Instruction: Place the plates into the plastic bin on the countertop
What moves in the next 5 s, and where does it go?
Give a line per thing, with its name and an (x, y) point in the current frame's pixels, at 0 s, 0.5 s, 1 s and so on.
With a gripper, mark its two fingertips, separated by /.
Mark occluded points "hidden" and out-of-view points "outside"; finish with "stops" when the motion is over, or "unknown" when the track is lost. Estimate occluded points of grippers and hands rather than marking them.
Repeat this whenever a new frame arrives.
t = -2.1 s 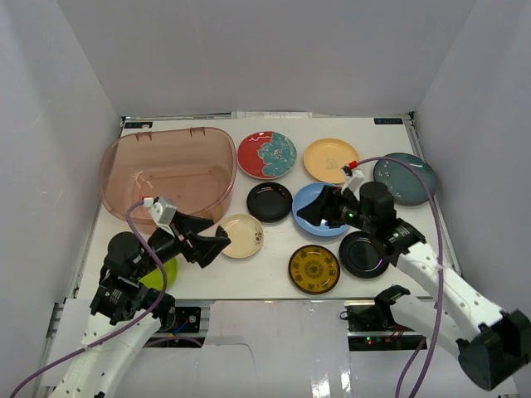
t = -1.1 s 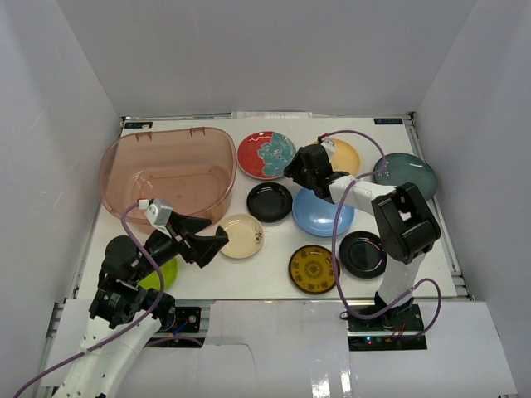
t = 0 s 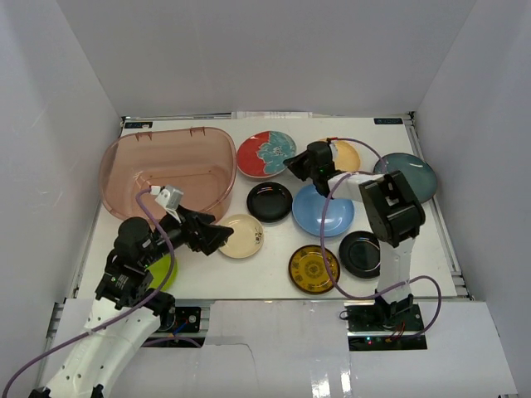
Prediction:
red and teal flower plate: (266, 154) (281, 155) (278, 183) (274, 190) (252, 176) (199, 162) (182, 177) (186, 188) stops
robot's left gripper: (215, 216)/(232, 228) (221, 188)/(238, 189) (236, 189)/(250, 187) (245, 189)/(248, 189) (241, 187)/(241, 187) (157, 152)/(157, 151) (162, 185)/(162, 185) (154, 191)/(172, 173) (173, 174)/(192, 165) (239, 225)/(245, 240) (244, 233)/(250, 247)
robot's right gripper: (286, 160)/(286, 160) (315, 161)/(315, 161) (308, 184)/(309, 184) (303, 192)/(303, 192) (298, 191)/(305, 198) (316, 210)/(328, 207) (324, 224)/(338, 224) (327, 226)/(342, 229) (351, 215)/(356, 218) (393, 200)/(397, 220) (396, 194)/(396, 201)

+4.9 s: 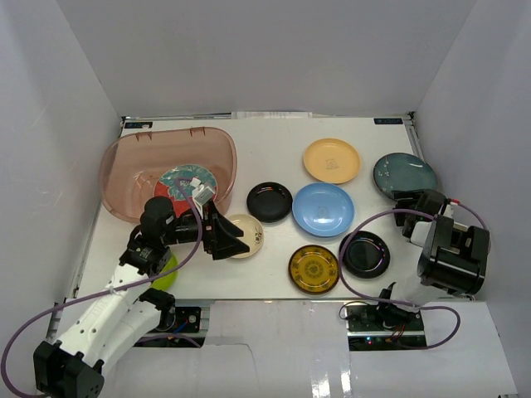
dark teal plate: (405, 179) (398, 176) (392, 143) (325, 183) (300, 181) (259, 152) (180, 143) (177, 162) (182, 181) (181, 183) (183, 190)
robot's left gripper: (244, 233)/(249, 248) (243, 231)/(251, 244) (240, 211)/(251, 219) (254, 200)/(267, 200) (283, 198)/(289, 199) (275, 185)/(275, 185) (159, 153)/(159, 153) (169, 186)/(170, 185) (165, 194)/(180, 175) (162, 196)/(178, 178) (161, 208)/(178, 190)
robot's right gripper: (395, 192)/(396, 207) (395, 193)/(395, 193) (393, 175)/(393, 175) (343, 208)/(343, 209) (332, 217)/(332, 218) (329, 217)/(332, 223) (327, 230)/(335, 233) (328, 236)/(339, 237) (333, 234)/(344, 237) (346, 224)/(364, 232) (347, 220)/(361, 226)

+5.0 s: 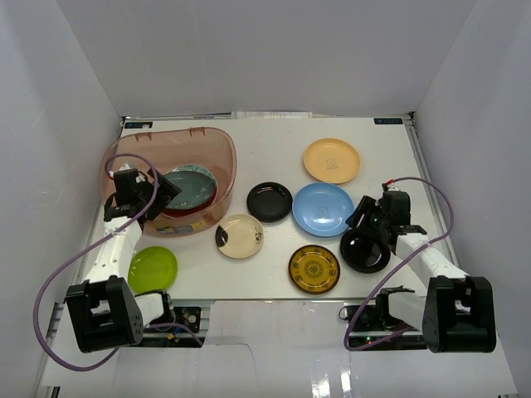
light blue plate: (323, 209) (323, 209) (323, 209) (323, 192) (315, 207) (264, 188) (176, 145) (174, 168) (178, 183) (181, 190) (181, 190)
pale orange plate: (332, 161) (332, 161) (332, 161) (332, 161) (332, 161) (332, 161) (332, 161) (332, 161) (332, 161) (328, 169) (315, 188)
robot's left gripper: (161, 208)/(179, 190) (157, 198)/(177, 182) (195, 175)/(212, 171) (271, 224)/(288, 228) (279, 214)/(290, 215) (271, 191)/(272, 191) (156, 157)/(157, 157) (159, 195)/(165, 189) (152, 193)/(172, 176) (219, 177)/(242, 175) (277, 190)/(299, 194)
robot's right gripper: (347, 221)/(361, 227) (348, 207)/(366, 213) (350, 214)/(352, 215) (353, 195)/(353, 195) (340, 211)/(340, 211) (332, 214)/(346, 216) (331, 221)/(346, 223) (339, 200)/(358, 208) (349, 175)/(365, 184) (352, 178)/(352, 178) (341, 194)/(341, 194)

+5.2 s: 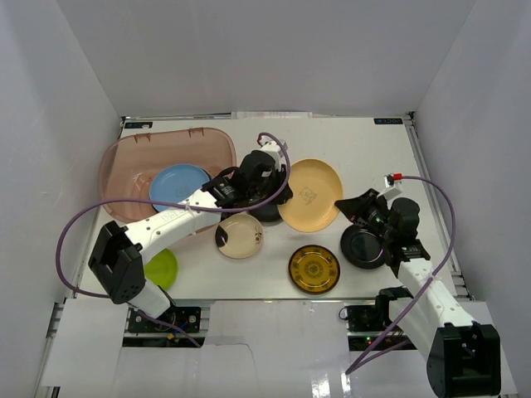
pale orange plate: (310, 196) (232, 145) (193, 159) (183, 183) (183, 188) stops
lime green plate: (152, 269) (152, 269) (152, 269) (152, 269) (152, 269) (152, 269) (154, 270) (174, 271) (230, 264) (273, 236) (237, 174)
robot's left gripper: (285, 192)/(291, 193) (226, 158)/(230, 157) (159, 176)/(162, 173) (157, 187)/(176, 169) (168, 193)/(185, 177) (182, 170)/(198, 174) (199, 187)/(213, 196) (197, 192)/(213, 198) (195, 216)/(210, 212) (200, 248)/(208, 240) (204, 238)/(211, 230)
robot's right gripper: (337, 201)/(337, 201) (328, 215)/(339, 216) (319, 228)/(331, 228) (270, 262)/(284, 256) (207, 269)/(215, 265) (181, 266)/(193, 266) (172, 266)/(177, 267) (193, 268)/(193, 268) (253, 262)/(253, 262) (306, 247)/(306, 247) (260, 167)/(260, 167)

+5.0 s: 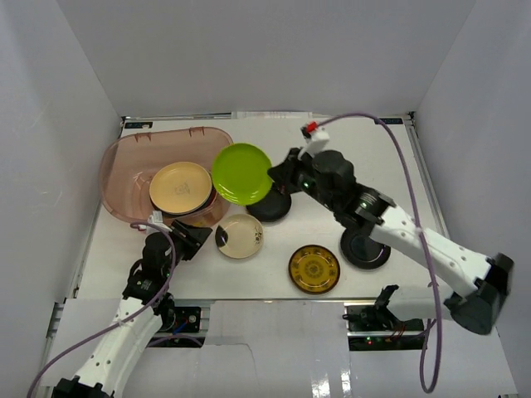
lime green plate: (242, 173) (181, 178) (183, 184) (184, 187) stops
cream plate with dark patch: (240, 236) (240, 236) (240, 236) (240, 236) (240, 236) (241, 236) (216, 173) (185, 159) (187, 185) stops
robot's left gripper: (204, 239)/(211, 230) (209, 237)/(216, 229) (204, 246)/(214, 236) (205, 221)/(221, 220) (194, 208)/(217, 213) (181, 210)/(206, 214) (150, 215)/(174, 207) (141, 221)/(164, 207) (142, 221)/(165, 207) (145, 219)/(169, 207) (150, 216)/(174, 206)
robot's right gripper: (268, 171)/(268, 171) (200, 167)/(200, 167) (194, 171)/(210, 169) (269, 210)/(273, 209) (265, 243)/(275, 245) (262, 237)/(262, 237) (240, 160)/(240, 160) (205, 163)/(205, 163) (202, 169)/(214, 167) (296, 200)/(310, 203) (284, 206)/(286, 207)

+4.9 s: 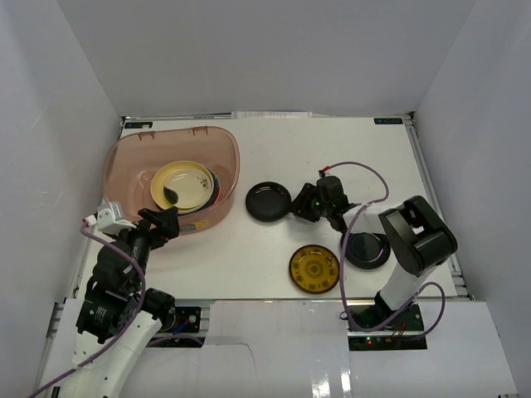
plain black plate: (268, 201) (267, 171) (214, 153) (189, 175) (186, 191) stops
yellow patterned plate: (314, 269) (314, 269) (314, 269) (314, 269) (314, 269) (314, 269) (314, 269) (316, 269) (321, 270) (267, 196) (218, 169)
glossy black rimmed plate: (365, 245) (365, 245) (365, 245) (365, 245) (365, 245) (365, 245) (365, 245) (365, 245) (355, 238) (348, 233) (320, 215)
robot's left gripper: (150, 216)/(174, 206) (152, 215)/(176, 206) (151, 215)/(175, 207) (150, 216)/(175, 207) (168, 215)/(192, 209) (224, 223)/(239, 223) (267, 277)/(289, 284) (285, 268)/(305, 272) (297, 261)/(297, 261) (253, 212)/(253, 212) (182, 161)/(182, 161)
robot's right gripper: (287, 208)/(294, 211) (295, 201)/(295, 201) (231, 140)/(231, 140) (203, 173)/(206, 172) (226, 171)/(230, 170) (354, 215)/(355, 215) (379, 218)/(394, 231) (388, 236)/(399, 252) (374, 243)/(376, 247) (368, 242)/(368, 242) (356, 217)/(356, 217)

